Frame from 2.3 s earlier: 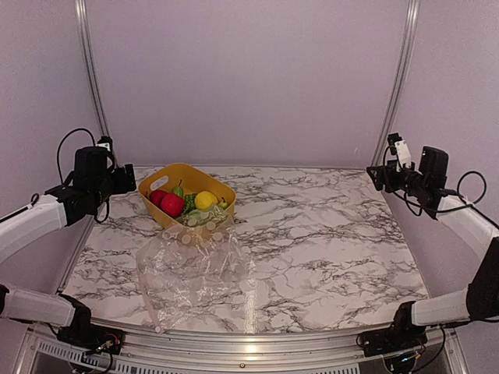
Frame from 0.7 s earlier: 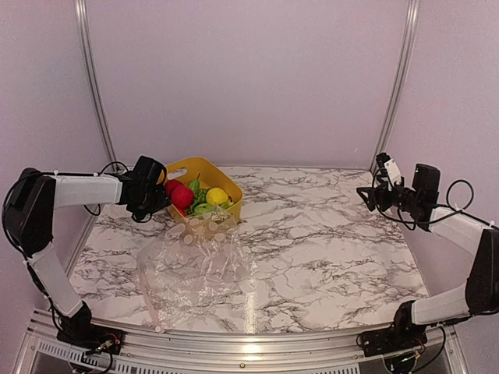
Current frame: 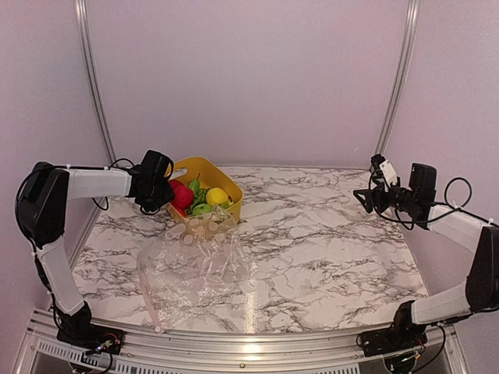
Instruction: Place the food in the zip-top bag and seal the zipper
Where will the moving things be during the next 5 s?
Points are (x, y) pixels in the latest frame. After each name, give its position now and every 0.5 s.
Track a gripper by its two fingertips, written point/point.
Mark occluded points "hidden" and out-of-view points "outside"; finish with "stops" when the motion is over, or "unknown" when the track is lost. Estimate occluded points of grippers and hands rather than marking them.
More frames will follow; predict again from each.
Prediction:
yellow plastic basket: (200, 195) (243, 200) (288, 215) (300, 222) (300, 222) (300, 222) (302, 221) (309, 220) (315, 220) stops
clear zip-top bag: (193, 266) (205, 278) (214, 290) (215, 293) (215, 293) (215, 293) (215, 293) (219, 293) (224, 294) (219, 273) (185, 213)
red apple: (182, 197) (224, 197) (272, 207) (282, 213) (282, 213) (282, 213) (284, 213) (291, 212) (298, 211) stops
red tomato: (174, 189) (220, 188) (271, 196) (281, 202) (281, 202) (281, 202) (283, 202) (290, 201) (296, 200) stops
round green fruit: (203, 213) (238, 219) (282, 234) (292, 242) (292, 242) (292, 242) (293, 241) (300, 240) (306, 238) stops
yellow lemon: (217, 198) (258, 207) (305, 224) (315, 232) (315, 232) (315, 232) (316, 232) (323, 231) (329, 231) stops
robot's left gripper: (160, 202)/(168, 197) (207, 193)/(210, 192) (256, 207)/(259, 206) (237, 195)/(266, 186) (148, 193)/(182, 193) (119, 235)/(145, 229) (136, 276)/(156, 271) (160, 279)/(170, 276) (167, 279)/(173, 278) (172, 273)/(172, 273) (150, 177)/(150, 177)
robot's right gripper: (354, 192)/(372, 179) (355, 192)/(373, 179) (356, 188)/(375, 176) (355, 190)/(373, 177) (325, 187)/(337, 167) (251, 212)/(256, 194) (258, 211)/(265, 197) (278, 203)/(286, 190) (274, 205)/(283, 190) (264, 217)/(270, 201) (256, 192)/(263, 177)

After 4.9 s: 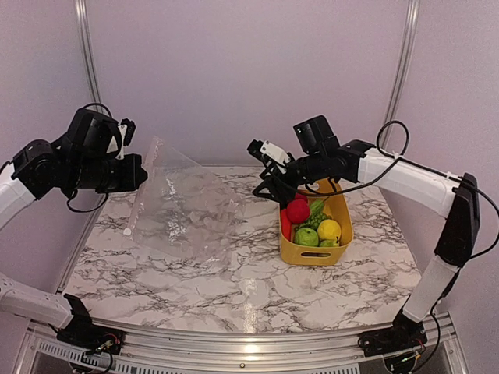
clear zip-top bag: (182, 206) (196, 234) (221, 210) (224, 205) (229, 204) (240, 203) (246, 201) (246, 201) (245, 200) (235, 189) (210, 178)
robot's left gripper: (146, 177)/(146, 177) (198, 218)/(198, 218) (227, 184)/(227, 184) (232, 180)/(232, 180) (231, 179)/(231, 179) (231, 177)/(231, 177) (213, 184)/(230, 175) (212, 190)/(227, 182) (215, 186)/(223, 181) (210, 177)/(210, 177) (195, 173)/(195, 173)
robot's right gripper: (255, 193)/(262, 178) (263, 198)/(269, 186) (249, 202)/(254, 191) (234, 195)/(244, 184) (229, 197)/(239, 187) (233, 191)/(238, 187) (234, 192)/(234, 192) (234, 192)/(234, 192) (235, 191)/(235, 191) (257, 172)/(257, 172) (239, 175)/(249, 167)

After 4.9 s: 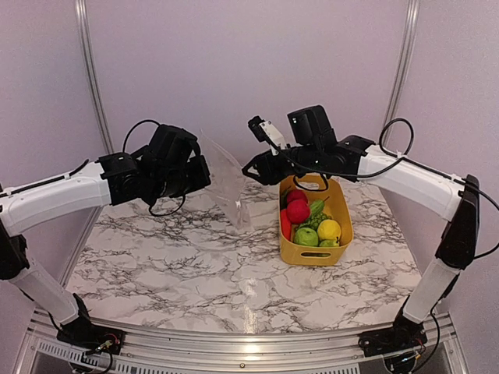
clear zip-top bag: (226, 183) (162, 162) (190, 217) (201, 213) (203, 213) (205, 213) (212, 212) (211, 211) (220, 208) (230, 202) (238, 201)
red apple: (298, 211) (298, 211) (298, 211) (298, 211) (300, 201) (289, 183) (252, 183) (247, 184) (251, 191) (249, 197) (250, 188)
robot's left gripper: (204, 174)/(204, 174) (157, 149)/(157, 149) (209, 207)/(209, 207) (219, 204)/(219, 204) (223, 202)/(223, 202) (227, 202)/(227, 202) (235, 198)/(235, 198) (233, 197)/(233, 197) (239, 197)/(239, 197) (241, 180)/(241, 180) (247, 185)/(247, 185)
robot's right gripper: (244, 171)/(254, 166) (282, 159)/(288, 151) (296, 205)/(310, 190) (295, 214)/(308, 203) (296, 209)/(304, 204) (285, 182)/(289, 172) (252, 186)/(253, 178) (250, 185)/(250, 177) (256, 190)/(253, 181) (252, 201)/(251, 194) (247, 187)/(256, 181)

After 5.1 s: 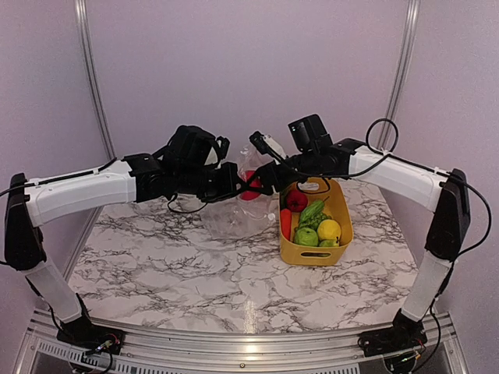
clear zip-top bag: (241, 201) (232, 204) (232, 203) (233, 192) (217, 190) (205, 198) (211, 206) (215, 209) (211, 206) stops
red apple: (250, 185) (238, 211) (233, 213) (223, 216) (212, 221) (198, 226) (193, 229) stops
robot's left gripper: (247, 188)/(247, 188) (234, 191)/(234, 191) (230, 192)/(230, 192) (210, 186)/(210, 186) (199, 173)/(199, 173) (177, 171)/(177, 171) (211, 196)/(211, 196) (216, 194)/(216, 194) (214, 190)/(214, 190) stops
robot's right gripper: (245, 187)/(256, 180) (258, 166)/(273, 155) (254, 194)/(255, 193) (258, 183)/(258, 183) (255, 171)/(260, 168) (306, 164)/(311, 159) (314, 195)/(322, 185) (301, 205)/(313, 194) (296, 196)/(305, 186) (292, 201)/(300, 190) (294, 204)/(300, 196)

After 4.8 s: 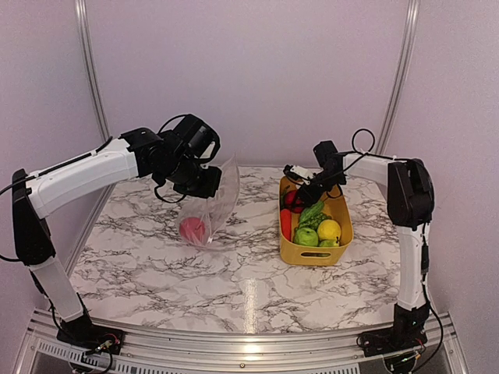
clear zip-top bag: (210, 205) (210, 205) (212, 206) (210, 200) (214, 196) (215, 198) (210, 196) (202, 193) (198, 189) (198, 192) (199, 193)
red apple: (192, 229) (192, 229) (193, 229) (194, 223) (199, 219) (199, 221) (197, 220) (193, 220) stops
red tomato: (295, 201) (304, 183) (253, 176) (237, 180) (232, 183) (227, 192) (209, 208) (197, 213) (195, 210) stops
robot's left gripper: (214, 191)/(214, 191) (215, 190)/(215, 190) (219, 192)/(219, 192) (213, 186)/(213, 186) (217, 175)/(217, 175) (218, 179)/(218, 179) (212, 180)/(212, 180) (192, 168)/(192, 168) (191, 172)/(191, 172) (192, 175)/(192, 175) (192, 177)/(192, 177)
robot's right gripper: (293, 205)/(300, 197) (302, 187)/(310, 179) (260, 181)/(264, 169) (238, 181)/(238, 172) (233, 186)/(237, 179) (220, 184)/(233, 176) (230, 170)/(239, 159) (291, 166)/(298, 159) (298, 194)/(305, 185) (305, 227)/(312, 208) (302, 241)/(306, 221)

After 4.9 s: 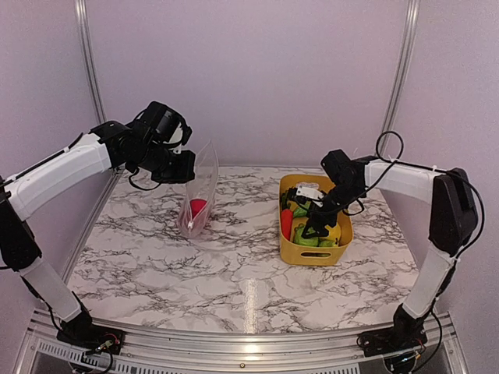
clear zip-top bag: (199, 193) (199, 194) (200, 195) (203, 196) (206, 198) (205, 198) (209, 197) (212, 198) (208, 196) (209, 196) (211, 199)
round green fruit: (306, 238) (307, 236) (305, 221) (273, 180) (237, 159) (224, 168) (226, 173) (227, 183) (203, 224) (200, 225) (199, 227)
robot's left gripper: (192, 177)/(192, 177) (193, 179)/(193, 179) (195, 180)/(195, 180) (202, 181)/(202, 181) (211, 180)/(211, 180) (210, 181)/(210, 181) (208, 180)/(208, 180) (208, 180)/(208, 180) (207, 180)/(207, 180) (204, 181)/(204, 181) (204, 184)/(204, 184)
robot's right gripper: (303, 237)/(308, 217) (305, 249)/(308, 231) (305, 234)/(308, 219) (282, 181)/(285, 164) (243, 155)/(245, 142) (227, 172)/(228, 160) (226, 179)/(230, 168) (226, 183)/(234, 171) (223, 182)/(231, 166) (235, 206)/(231, 182) (222, 222)/(219, 215)

